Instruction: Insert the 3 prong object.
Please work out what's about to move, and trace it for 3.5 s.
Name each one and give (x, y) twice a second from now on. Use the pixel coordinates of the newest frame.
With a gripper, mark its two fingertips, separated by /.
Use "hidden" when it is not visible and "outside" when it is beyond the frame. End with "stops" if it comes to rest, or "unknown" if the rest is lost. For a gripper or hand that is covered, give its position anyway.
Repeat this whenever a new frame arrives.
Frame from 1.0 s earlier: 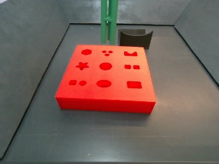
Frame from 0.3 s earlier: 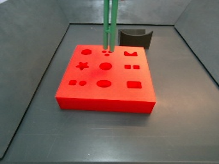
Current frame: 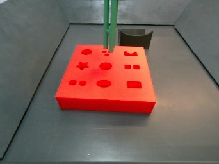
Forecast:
green three-prong peg: (111, 18) (117, 19) (111, 23) (111, 25) (109, 26) (108, 30) (108, 37) (108, 40)
robot gripper: outside (113, 0)/(126, 1) (105, 3)/(118, 9) (104, 8)/(117, 13) (103, 10)/(115, 16) (102, 15)/(114, 21) (103, 22)/(113, 29) (103, 26)/(113, 34)

